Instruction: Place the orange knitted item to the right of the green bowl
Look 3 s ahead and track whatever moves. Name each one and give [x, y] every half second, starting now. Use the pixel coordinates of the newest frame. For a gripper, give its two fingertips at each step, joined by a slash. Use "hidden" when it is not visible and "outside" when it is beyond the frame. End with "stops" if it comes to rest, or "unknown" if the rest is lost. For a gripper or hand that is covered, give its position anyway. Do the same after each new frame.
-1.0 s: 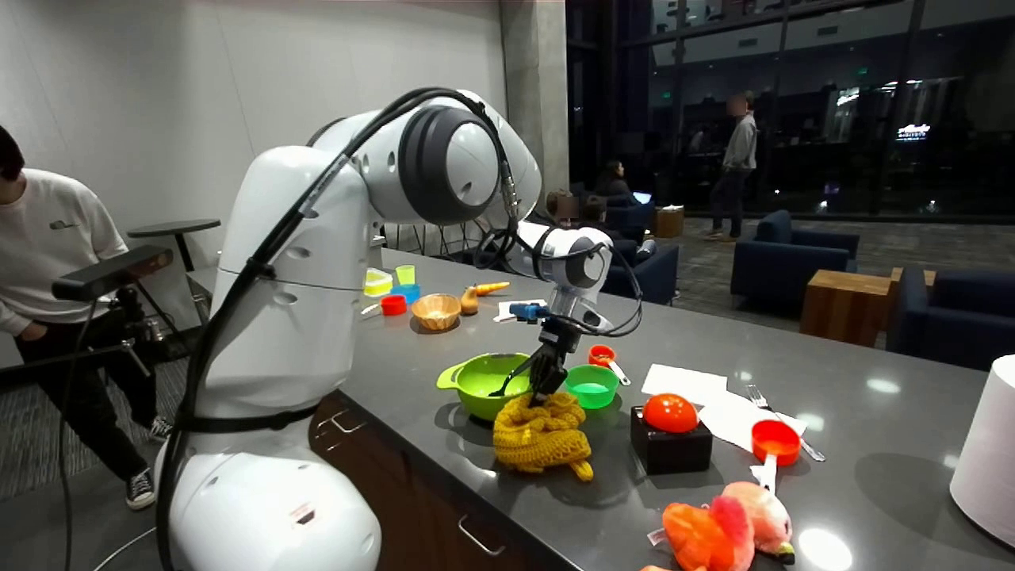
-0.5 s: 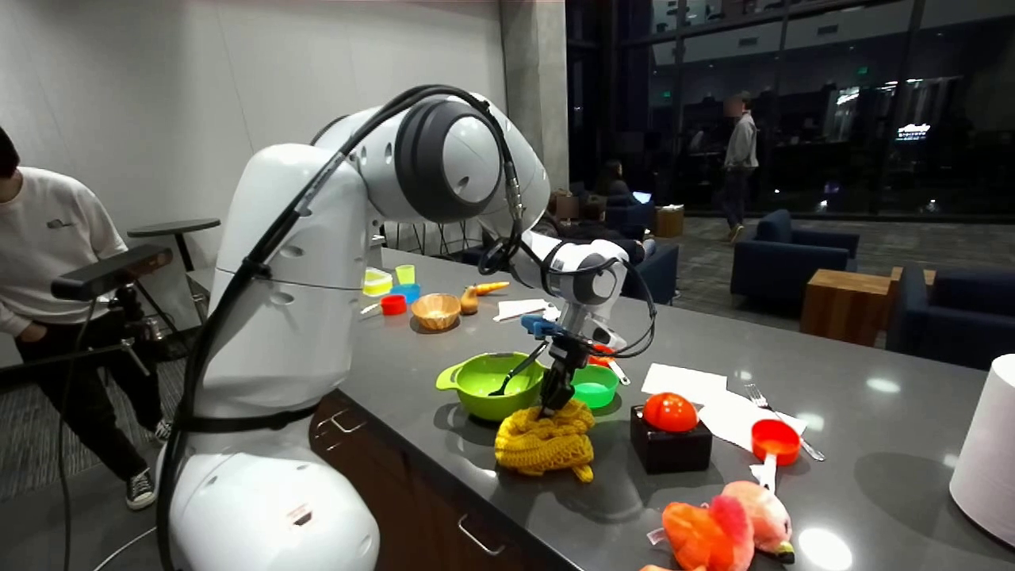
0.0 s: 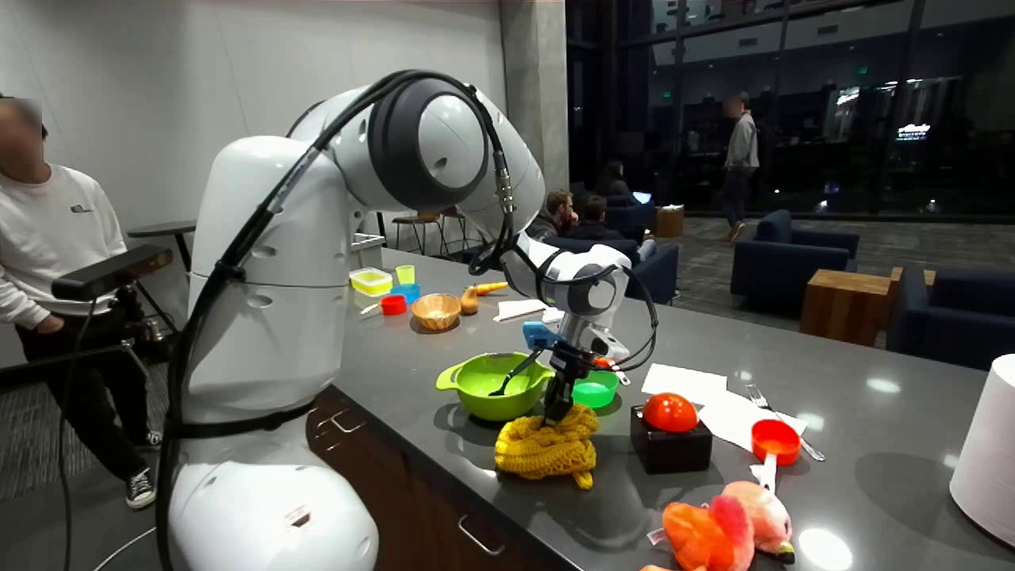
orange-yellow knitted item: [546, 444] [553, 446] [560, 447] [573, 449] stops
gripper: [544, 434]/[543, 432] [548, 438]/[547, 436] [558, 439]/[555, 431] [591, 429]/[580, 411] [611, 409]/[597, 391] [623, 389]/[605, 375] [601, 351]/[573, 337]

